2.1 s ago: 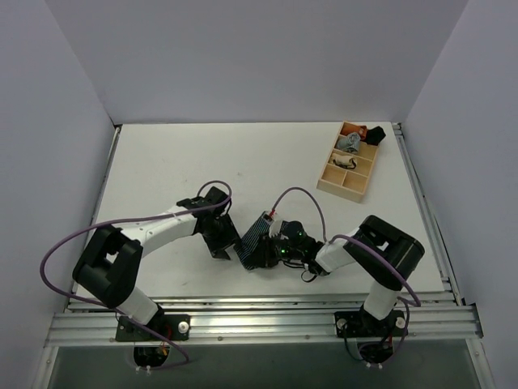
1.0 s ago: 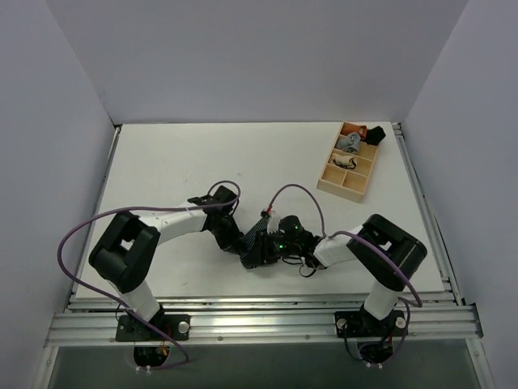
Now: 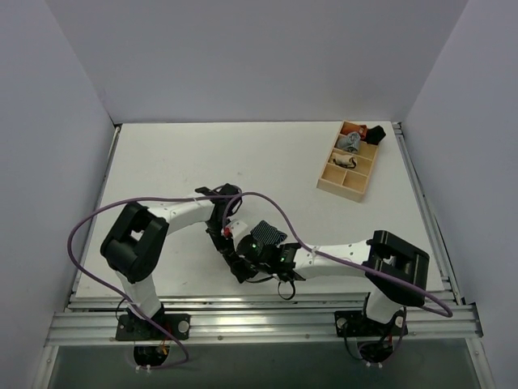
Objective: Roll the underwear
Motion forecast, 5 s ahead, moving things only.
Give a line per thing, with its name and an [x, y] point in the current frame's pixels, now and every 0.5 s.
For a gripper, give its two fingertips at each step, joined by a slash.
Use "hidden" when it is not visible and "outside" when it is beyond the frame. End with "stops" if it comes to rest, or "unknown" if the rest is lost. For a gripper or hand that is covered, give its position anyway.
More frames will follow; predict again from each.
dark striped underwear: [257, 246] [257, 246] [249, 252] [250, 252] [251, 253] [251, 256] [256, 254] [253, 257] [247, 259] stops
robot's left gripper: [237, 261]/[237, 261] [233, 264]/[240, 260] [223, 261]/[237, 254] [226, 264]/[241, 256] [236, 261]/[236, 261] [236, 264]/[236, 264] [236, 266]/[236, 266] [232, 266]/[235, 265] [215, 256]/[228, 250] [222, 262]/[237, 253] [232, 262]/[232, 262]
robot's right gripper: [232, 272]/[244, 261] [239, 270]/[243, 267] [239, 269]/[242, 267] [239, 271]/[241, 270] [243, 266]/[251, 264] [241, 271]/[255, 260] [234, 280]/[246, 266] [241, 276]/[245, 273] [241, 274]/[244, 273] [240, 274]/[242, 272] [242, 270]/[249, 267]

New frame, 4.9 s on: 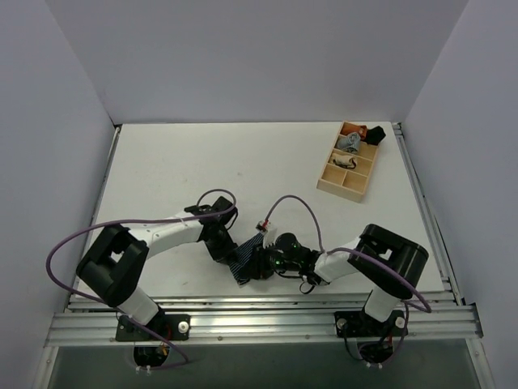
dark striped underwear: [248, 259] [243, 264] [246, 264] [246, 266] [246, 266] [246, 269] [240, 268] [241, 266] [245, 264] [248, 263] [250, 264]
robot's left gripper: [234, 262]/[234, 262] [224, 269]/[224, 269] [224, 272]/[224, 271] [223, 274]/[224, 274] [223, 275]/[224, 275] [222, 277]/[226, 275] [214, 264]/[227, 256] [222, 271]/[231, 265] [231, 266]/[235, 264] stops
robot's right gripper: [241, 272]/[244, 270] [235, 268]/[248, 256] [228, 284]/[242, 269] [224, 290]/[238, 274] [223, 293]/[237, 277] [233, 287]/[238, 284] [231, 284]/[235, 282] [231, 284]/[234, 281] [241, 270]/[254, 262] [232, 272]/[244, 258] [236, 276]/[243, 267]

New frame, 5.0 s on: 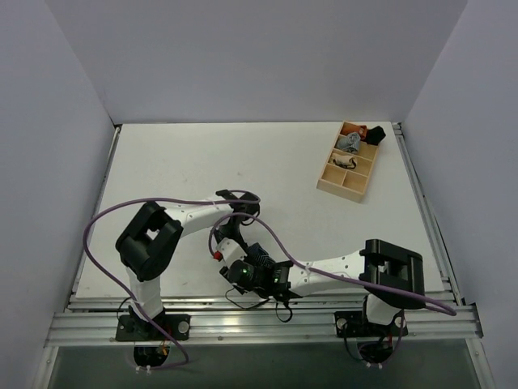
robot's left gripper: [231, 266]/[235, 265] [227, 266]/[235, 263] [218, 262]/[229, 256] [226, 265]/[238, 258] [238, 260]/[238, 260] [241, 263]/[241, 263] [241, 264]/[241, 264] [236, 267]/[237, 266] [214, 260]/[226, 252] [219, 265]/[233, 258] [237, 259]/[237, 259]
robot's right gripper: [235, 277]/[243, 267] [241, 275]/[245, 272] [241, 276]/[245, 274] [239, 274]/[243, 273] [240, 272]/[251, 268] [239, 269]/[254, 259] [237, 282]/[251, 269] [243, 279]/[248, 275] [235, 278]/[240, 276] [233, 277]/[238, 276] [236, 276]/[245, 272]

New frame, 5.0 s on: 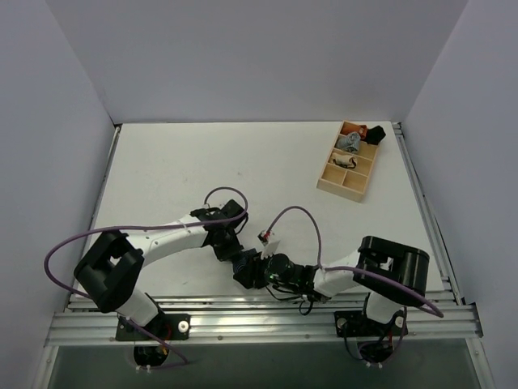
dark striped underwear: [247, 266] [254, 265] [250, 267] [248, 268] [248, 269] [248, 269] [249, 269] [256, 271] [257, 271] [250, 271] [243, 270]
robot's left gripper: [237, 260]/[237, 260] [245, 259]/[245, 259] [237, 260]/[244, 258] [229, 264]/[241, 259] [231, 265]/[245, 259] [232, 265]/[246, 258] [241, 260]/[241, 260] [249, 263]/[249, 263] [249, 263]/[249, 263] [237, 263]/[237, 263] [231, 262]/[231, 262]
robot's right gripper: [236, 276]/[245, 273] [245, 275]/[256, 270] [244, 277]/[250, 274] [239, 277]/[246, 274] [239, 277]/[246, 274] [239, 277]/[245, 274] [239, 275]/[245, 273] [251, 282]/[263, 277] [260, 284]/[267, 281] [257, 272]/[262, 271] [255, 259]/[264, 256]

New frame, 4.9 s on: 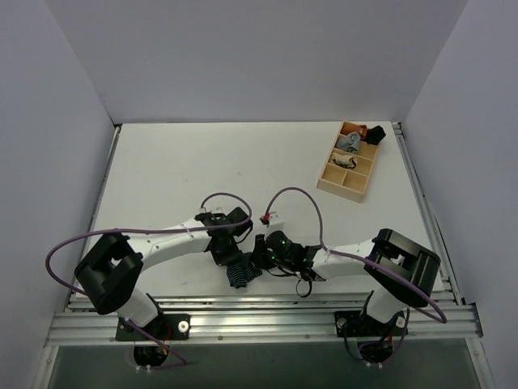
robot's left gripper: [231, 263]/[231, 263] [231, 262]/[231, 262] [231, 263]/[231, 263] [231, 263]/[231, 263] [220, 268]/[233, 260] [226, 274]/[239, 266] [228, 269]/[242, 261] [237, 269]/[247, 265] [241, 266]/[247, 264] [241, 263]/[244, 262] [242, 262]/[245, 261]
robot's right gripper: [251, 258]/[257, 256] [237, 267]/[253, 259] [234, 273]/[249, 265] [236, 274]/[240, 272] [244, 279]/[248, 278] [245, 279]/[249, 279] [246, 280]/[250, 280] [247, 280]/[250, 280] [244, 280]/[254, 280] [253, 279]/[267, 276] [240, 277]/[255, 273]

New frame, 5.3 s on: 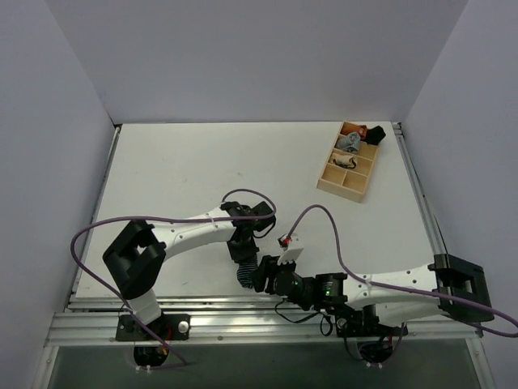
dark striped underwear: [248, 271] [248, 271] [249, 272] [251, 272] [255, 271] [274, 229] [308, 156] hidden hidden hidden hidden
robot's left gripper: [242, 262]/[245, 261] [243, 262]/[246, 261] [244, 263]/[246, 262] [247, 264]/[249, 263] [233, 247]/[247, 241] [215, 233]/[229, 225] [226, 229]/[240, 224] [223, 222]/[237, 217] [221, 236]/[234, 229] [221, 234]/[234, 227] [220, 232]/[233, 224]
robot's right gripper: [250, 273]/[264, 271] [253, 268]/[268, 269] [245, 271]/[258, 272] [254, 276]/[257, 276] [259, 279]/[262, 279] [264, 242]/[267, 242] [325, 156]/[329, 157] [331, 170]/[335, 170] [333, 170]/[337, 170] [333, 175]/[337, 176] [331, 178]/[338, 179]

